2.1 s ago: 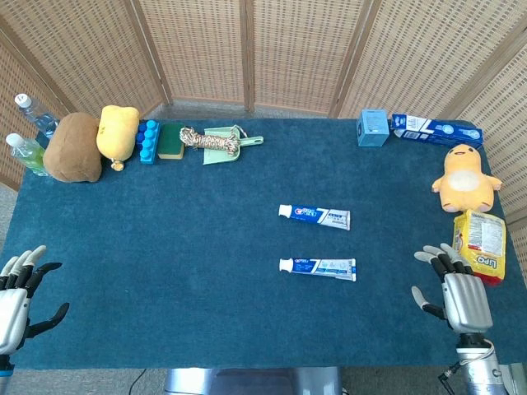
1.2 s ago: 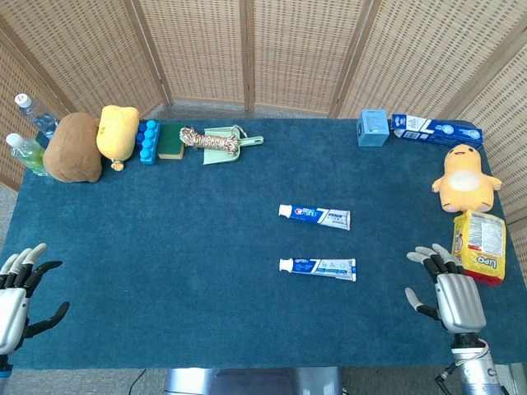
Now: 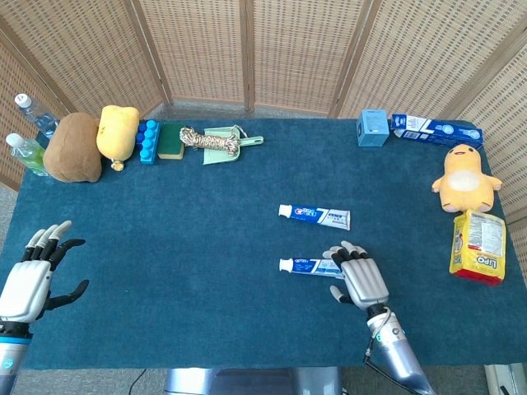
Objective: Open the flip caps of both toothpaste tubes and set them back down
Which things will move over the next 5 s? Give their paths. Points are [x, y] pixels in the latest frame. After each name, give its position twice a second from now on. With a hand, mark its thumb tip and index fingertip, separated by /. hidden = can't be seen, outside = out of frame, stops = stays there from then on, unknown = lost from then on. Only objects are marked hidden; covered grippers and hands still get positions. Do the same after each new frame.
blue and white toothpaste tube: [318, 267] [318, 267] [318, 267] [318, 266] [317, 265] [309, 258] [309, 258] [309, 264] [291, 276] [278, 278] [275, 280]
left robot hand: [87, 281]/[85, 241] [85, 281]/[82, 242] [83, 281]/[80, 243] [82, 281]/[78, 242] [80, 281]/[75, 241] [74, 283]/[68, 244] [95, 280]/[93, 240] [126, 273]/[130, 234] [178, 267]/[188, 228] [213, 272]/[226, 242] [225, 276]/[236, 251]
right robot hand: [332, 287]/[324, 254] [329, 283]/[320, 253] [325, 280]/[318, 254] [326, 276]/[321, 255] [326, 274]/[322, 256] [318, 268]/[315, 251] [318, 269]/[317, 253] [318, 276]/[317, 258] [301, 286]/[298, 268] [288, 289]/[286, 272] [285, 290]/[283, 273]

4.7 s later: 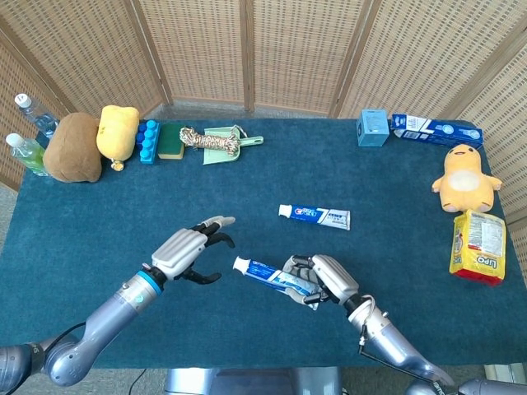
blue and white toothpaste tube: [277, 278] [275, 281] [274, 282] [273, 283] [274, 281] [275, 279] [281, 273] stops
left robot hand: [220, 275]/[233, 247] [228, 277]/[238, 254] [232, 277]/[240, 259] [234, 276]/[239, 261] [234, 276]/[236, 261] [234, 275]/[235, 260] [229, 271]/[225, 263] [225, 269]/[225, 257] [229, 274]/[231, 261] [228, 275]/[230, 261] [231, 277]/[234, 263]
right robot hand: [287, 290]/[284, 272] [285, 291]/[282, 273] [284, 293]/[281, 275] [283, 293]/[280, 275] [284, 292]/[281, 274] [285, 288]/[282, 271] [291, 281]/[290, 266] stops

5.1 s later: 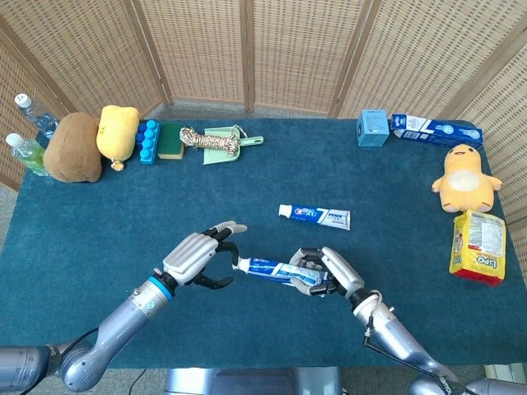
blue and white toothpaste tube: [282, 272] [284, 271] [283, 275] [286, 276] [314, 272] [333, 281] [331, 301] [331, 309] stops
left robot hand: [232, 278]/[236, 264] [228, 277]/[231, 264] [226, 275]/[226, 263] [224, 273]/[228, 258] [188, 258]/[190, 240] [137, 259]/[137, 240] [121, 263]/[121, 243] [111, 265]/[111, 241] [105, 259]/[105, 228] [101, 254]/[101, 219] [98, 254]/[98, 219]
right robot hand: [292, 280]/[291, 266] [294, 279]/[292, 264] [294, 282]/[292, 267] [296, 282]/[294, 267] [321, 278]/[319, 263] [339, 284]/[335, 270] [350, 279]/[345, 257] [341, 264]/[335, 237] [321, 246]/[314, 216] [307, 233]/[301, 205] [308, 225]/[303, 199]

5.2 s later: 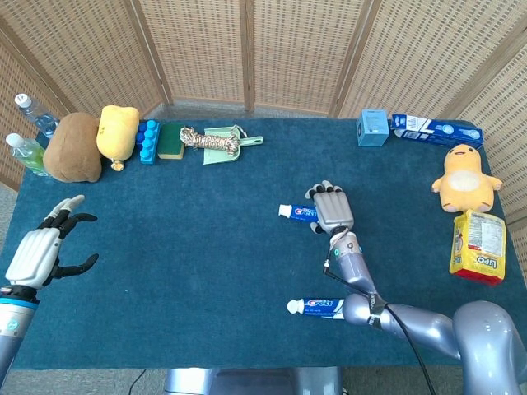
blue and white toothpaste tube: [315, 216] [316, 215] [319, 210] [320, 212] [315, 216] [317, 232] [313, 251] [303, 263] [291, 271] [286, 276] [279, 279]
left robot hand: [97, 254]/[96, 219] [95, 256]/[95, 220] [94, 258]/[93, 221] [89, 260]/[87, 224] [86, 262]/[84, 225] [100, 263]/[100, 226] [142, 259]/[147, 225] [181, 259]/[191, 227] [212, 267]/[226, 236] [221, 269]/[235, 240] [227, 274]/[242, 245]
right robot hand: [312, 223]/[306, 197] [315, 222]/[310, 198] [317, 220]/[314, 199] [315, 220]/[314, 203] [309, 221]/[310, 206] [310, 234]/[312, 218] [306, 254]/[308, 237] [296, 266]/[297, 249] [286, 275]/[285, 257] [279, 280]/[278, 262] [274, 283]/[271, 265]

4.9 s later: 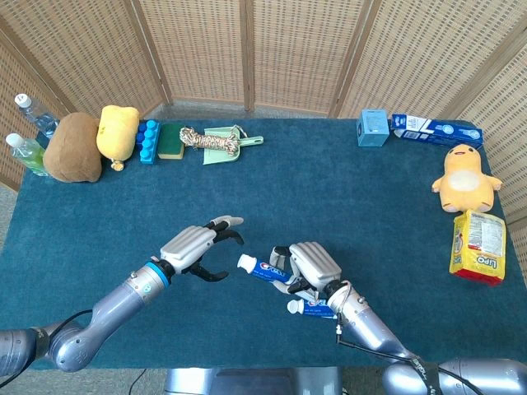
blue and white toothpaste tube: [280, 278] [276, 281] [272, 284] [270, 285] [269, 286] [271, 286] [272, 286] [276, 281] [277, 280] [275, 283] [268, 289]
left robot hand: [227, 273]/[242, 244] [228, 276]/[244, 249] [228, 275]/[245, 249] [230, 277]/[247, 251] [234, 278]/[247, 258] [235, 276]/[241, 261] [235, 274]/[239, 261] [230, 271]/[230, 263] [230, 271]/[234, 259] [228, 274]/[245, 246] [229, 278]/[249, 245]
right robot hand: [274, 282]/[272, 264] [271, 286]/[268, 267] [267, 288]/[265, 270] [265, 289]/[262, 270] [265, 290]/[262, 271] [266, 290]/[264, 271] [268, 290]/[266, 270] [272, 286]/[273, 267] [273, 284]/[274, 266] [271, 287]/[272, 269] [264, 294]/[265, 275]

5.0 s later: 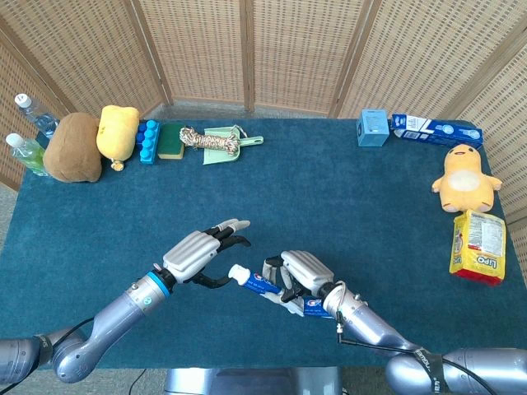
blue and white toothpaste tube: [268, 289] [266, 288] [265, 290] [267, 295] [263, 306] [281, 283] [313, 261] [327, 253] stops
left robot hand: [229, 278]/[249, 245] [232, 279]/[251, 247] [233, 278]/[253, 246] [231, 270]/[245, 237] [230, 267]/[247, 235] [206, 258]/[221, 221] [132, 258]/[138, 218] [80, 269]/[77, 229] [70, 274]/[65, 234] [61, 286]/[58, 250] [58, 297]/[54, 263]
right robot hand: [264, 294]/[265, 275] [263, 293]/[264, 274] [262, 295]/[263, 276] [263, 300]/[263, 280] [258, 310]/[257, 290] [276, 287]/[276, 270] [308, 265]/[307, 249] [325, 258]/[322, 238] [331, 254]/[326, 219] [357, 254]/[351, 215] [387, 255]/[384, 229]

